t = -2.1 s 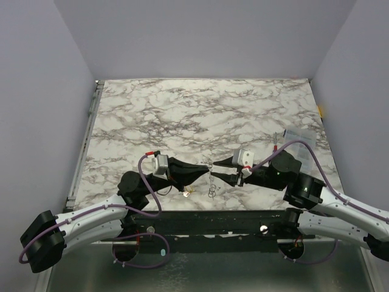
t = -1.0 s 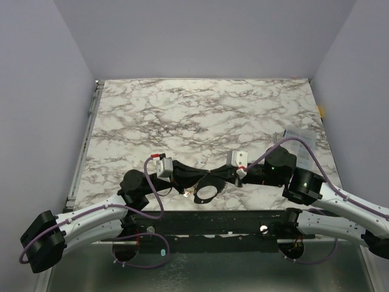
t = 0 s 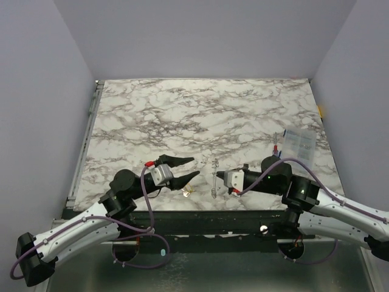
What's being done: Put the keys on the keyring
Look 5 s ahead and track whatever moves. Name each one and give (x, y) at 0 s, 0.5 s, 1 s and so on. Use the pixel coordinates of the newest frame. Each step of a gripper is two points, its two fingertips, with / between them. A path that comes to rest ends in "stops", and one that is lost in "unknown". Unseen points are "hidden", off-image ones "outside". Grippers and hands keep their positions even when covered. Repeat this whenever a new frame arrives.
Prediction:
large metal keyring with small rings: (215, 178) (213, 179) (217, 185) stops
robot's left gripper: (194, 158)/(199, 170) (179, 154)/(191, 161) (179, 164)/(194, 167) (183, 176)/(192, 180) (185, 185)/(193, 188) (184, 189)/(190, 192) (186, 189)/(191, 192) (187, 189)/(192, 191) (191, 188)/(195, 190) (193, 187)/(198, 190) (194, 187)/(196, 188)

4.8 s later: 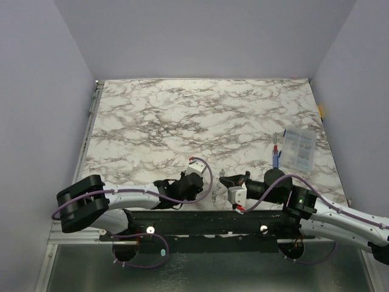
robot's left gripper: (193, 187)/(197, 189) (196, 187)/(196, 187) (196, 184)/(196, 184) (193, 179)/(193, 179) (196, 167)/(196, 167) (200, 160)/(200, 160) (212, 167)/(212, 167) (213, 175)/(213, 175) (212, 177)/(212, 177) (212, 181)/(212, 181) (212, 182)/(212, 182)

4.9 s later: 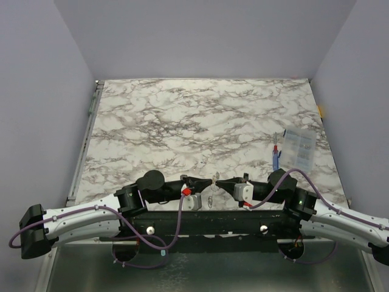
robot's left gripper: (212, 182)/(212, 182) (213, 183)/(213, 183) (213, 184)/(213, 184) (212, 187)/(212, 187) (211, 187)/(211, 187) (211, 183)/(210, 191) (210, 177)/(211, 188) (212, 174)/(213, 182) (214, 180)/(215, 188) stops

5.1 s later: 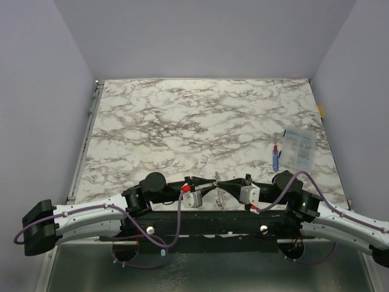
large metal keyring with small rings: (219, 191) (218, 192) (212, 190) (211, 190) (210, 189) (210, 189) (210, 188) (213, 184) (215, 188) (218, 190) (219, 192)
robot's left gripper: (216, 181)/(217, 185) (217, 183)/(217, 183) (214, 180)/(214, 180) (212, 179)/(212, 179) (210, 181)/(210, 181) (210, 181)/(210, 181) (209, 181)/(209, 181) (210, 172)/(212, 181) (211, 171)/(212, 178) (213, 175)/(214, 182) (215, 182)/(215, 183)
robot's right gripper: (217, 184)/(217, 184) (217, 185)/(217, 185) (216, 188)/(217, 180) (214, 186)/(215, 177) (211, 182)/(211, 178) (211, 181)/(211, 178) (210, 179)/(210, 179) (214, 175)/(214, 175) (215, 179)/(215, 179) (215, 182)/(215, 182) (213, 184)/(213, 184)

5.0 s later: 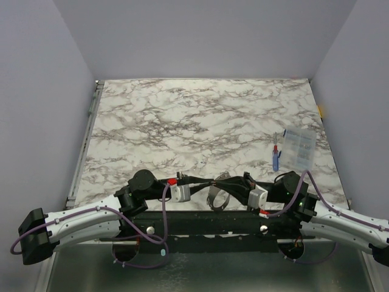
large metal keyring with small rings: (219, 192) (212, 190) (211, 186) stops
robot's right gripper: (213, 184)/(213, 184) (213, 185)/(214, 180) (214, 185)/(215, 176) (213, 179)/(215, 169) (215, 181)/(216, 170) (217, 176)/(219, 165) (215, 182)/(215, 172) (212, 179)/(212, 170) (211, 181)/(211, 173) (210, 181)/(210, 178) (211, 179)/(211, 179)

